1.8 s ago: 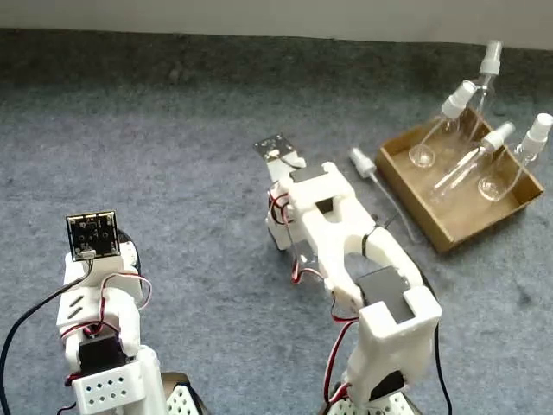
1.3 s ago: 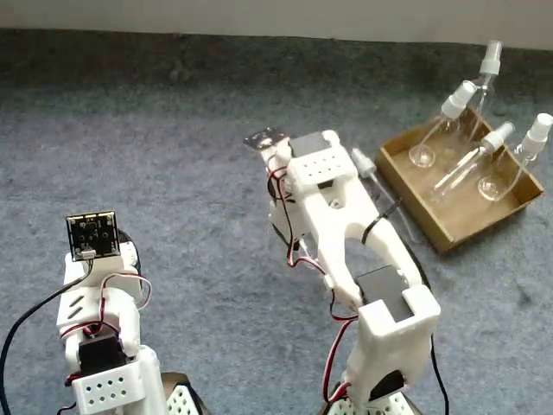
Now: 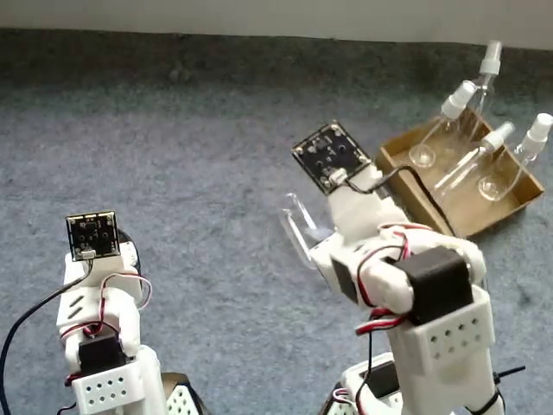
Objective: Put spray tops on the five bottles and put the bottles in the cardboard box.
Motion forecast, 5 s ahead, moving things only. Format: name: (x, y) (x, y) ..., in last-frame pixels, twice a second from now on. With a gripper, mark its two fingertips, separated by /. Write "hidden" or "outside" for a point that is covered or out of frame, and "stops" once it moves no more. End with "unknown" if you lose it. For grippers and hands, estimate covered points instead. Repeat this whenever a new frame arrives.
right gripper: (326, 241)/(347, 227) (353, 241)/(374, 233) (351, 248)/(373, 241) (353, 250)/(374, 245) (371, 240)/(392, 237) (384, 235)/(402, 230) (381, 232)/(400, 226) (369, 230)/(389, 224) (354, 229)/(375, 223) (337, 233)/(357, 225) (331, 233)/(351, 225)

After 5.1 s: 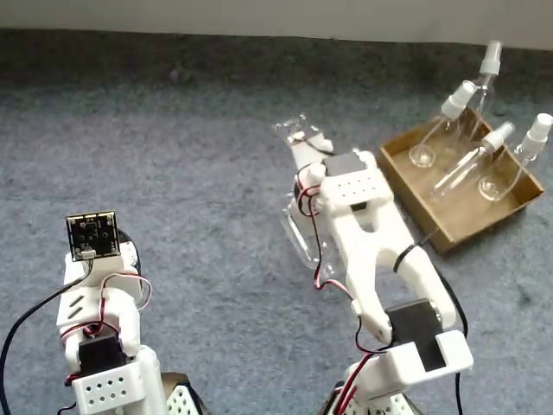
clear plastic bottle: (306, 235) (306, 235) (306, 235) (297, 237) hidden hidden (245, 200) (244, 199) (244, 199) hidden hidden
right gripper: (330, 233)/(350, 225) (349, 220)/(369, 214) (344, 239)/(364, 233) (315, 263)/(333, 255) (287, 265)/(304, 255) (272, 253)/(289, 240) (265, 243)/(280, 222) (266, 232)/(273, 194) (264, 219)/(264, 181) (259, 218)/(252, 179) (252, 222)/(241, 183)

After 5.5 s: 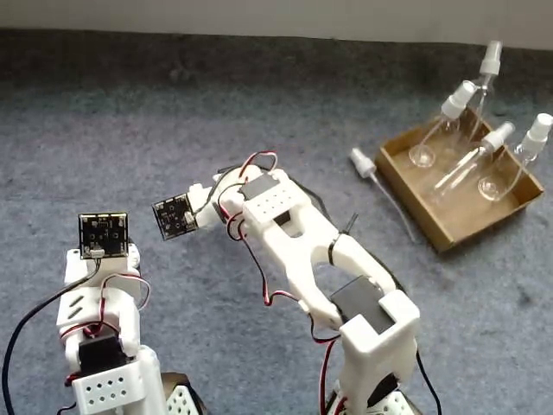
clear plastic bottle: hidden hidden hidden (236, 211) (255, 206) (286, 218) (326, 217) (352, 235) (368, 252) (378, 251) (365, 259)
right gripper: (245, 226)/(229, 187) (245, 227)/(229, 192) (242, 233)/(230, 207) (253, 222)/(247, 196) (271, 221)/(274, 194) (296, 237)/(307, 211) (327, 238)/(346, 216) (348, 253)/(371, 236) (359, 267)/(383, 254) (367, 265)/(393, 255) (355, 273)/(380, 262)

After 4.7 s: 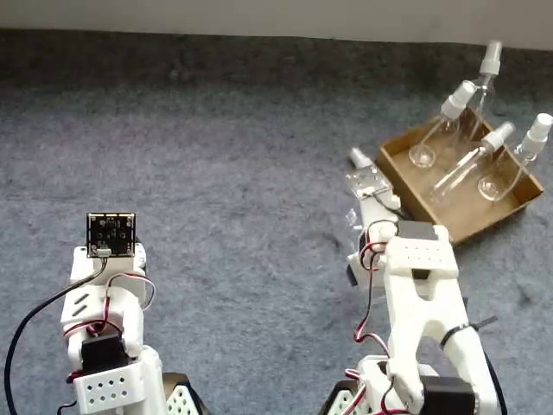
clear plastic bottle: (370, 256) (361, 261) (359, 261) (355, 262) (354, 262) (354, 262) (353, 258) (346, 259) (338, 261) (329, 262) (332, 259)
right gripper: (360, 270)/(385, 259) (352, 275)/(377, 264) (350, 271)/(382, 258) (346, 249)/(377, 232) (339, 257)/(370, 241) (339, 260)/(365, 247) (338, 255)/(363, 244) (331, 256)/(356, 244) (322, 257)/(346, 246) (313, 259)/(337, 247) (316, 255)/(341, 245)

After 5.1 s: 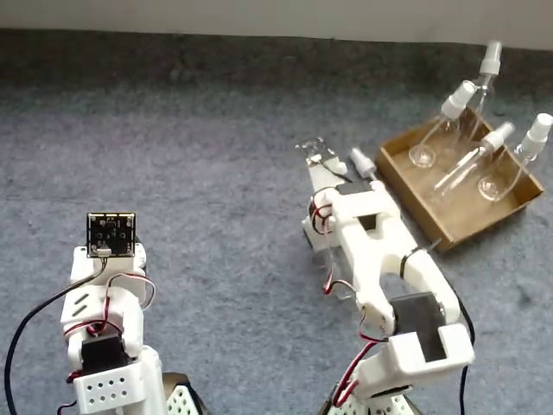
clear plastic bottle: (333, 259) (368, 252) hidden hidden (421, 258) (425, 261) stops
left gripper: (107, 232)/(124, 229) (114, 231)/(130, 229) (130, 233)/(145, 235) (161, 221)/(173, 226) (196, 206)/(207, 213) (249, 179)/(261, 185) (300, 158)/(313, 163) (339, 154)/(337, 157) (357, 160)/(331, 164) (363, 162)/(338, 169) (369, 164)/(345, 174)
right gripper: (317, 254)/(342, 245) (351, 240)/(378, 233) (381, 231)/(411, 230) (392, 231)/(423, 233) (401, 232)/(434, 236) (408, 237)/(440, 242) stops

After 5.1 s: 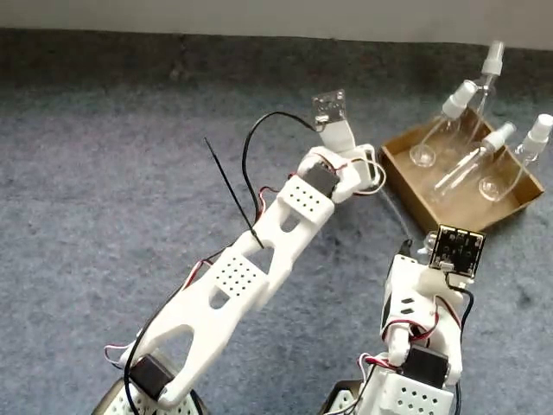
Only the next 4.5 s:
white spray top with tube: (380, 189) (378, 191) (363, 200) (337, 205) (299, 214) (251, 217) (202, 219) (182, 225) (179, 231) (177, 238)
left gripper: (371, 164)/(347, 175) (367, 167)/(350, 175) (354, 173)/(338, 180) (337, 177)/(321, 182) (303, 185)/(289, 187) (251, 191)/(249, 192) (198, 196)/(209, 198) (176, 200)/(192, 202) (175, 203)/(191, 206) (174, 207)/(189, 210)

